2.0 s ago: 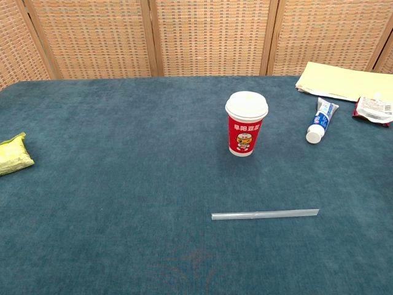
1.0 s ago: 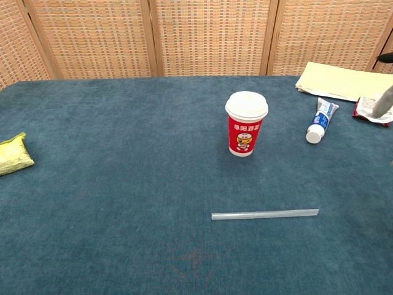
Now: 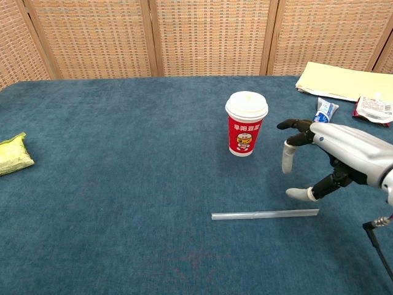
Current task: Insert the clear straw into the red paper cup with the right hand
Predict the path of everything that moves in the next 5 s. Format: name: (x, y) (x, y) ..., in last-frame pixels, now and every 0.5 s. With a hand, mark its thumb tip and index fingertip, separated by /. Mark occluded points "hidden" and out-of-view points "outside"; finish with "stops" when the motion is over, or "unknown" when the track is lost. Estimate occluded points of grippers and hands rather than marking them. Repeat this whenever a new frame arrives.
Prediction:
clear straw: (265, 214) (265, 214) (265, 214) (265, 214) (265, 214) (264, 214) (267, 204) (280, 137) (293, 23) (273, 2) (252, 9)
five-fingered robot hand: (287, 192)/(286, 171) (278, 205)/(277, 186) (272, 211)/(270, 194) (262, 216)/(261, 201) (255, 217)/(255, 203) (252, 220)/(254, 209) (254, 209)/(257, 200) (269, 138)/(272, 129) (286, 18)/(290, 13) (269, 0)/(274, 0) (247, 0)/(252, 0)

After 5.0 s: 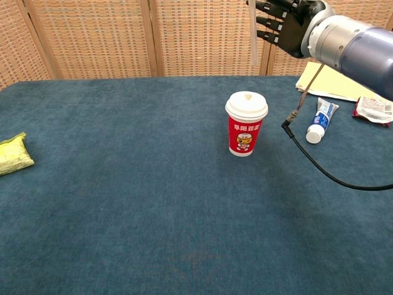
clear straw: (252, 9) (248, 26) (241, 31) (237, 34) (239, 38) (243, 43) (245, 46) (245, 47) (244, 47) stops
five-fingered robot hand: (247, 0)/(252, 0) (245, 13)/(249, 13) (238, 18)/(241, 18) (234, 22)/(238, 22) (236, 27)/(240, 27) (240, 32)/(244, 32) (242, 35)/(245, 36) (242, 36)/(246, 37) (242, 37)/(246, 37) (238, 38)/(242, 39) (239, 40)/(243, 41)

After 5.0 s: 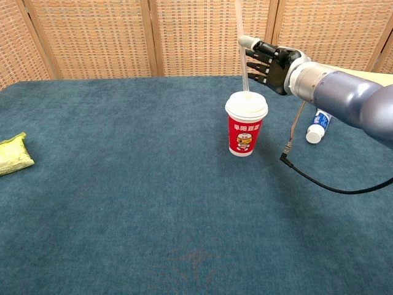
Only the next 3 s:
clear straw: (242, 49) (244, 48) (246, 45) (247, 43) (248, 42) (249, 70) (248, 97)
five-fingered robot hand: (239, 40)/(243, 41) (241, 40)/(245, 40) (245, 38)/(248, 38) (245, 35)/(249, 36) (246, 33)/(250, 34) (249, 34)/(254, 37) (256, 30)/(260, 31)

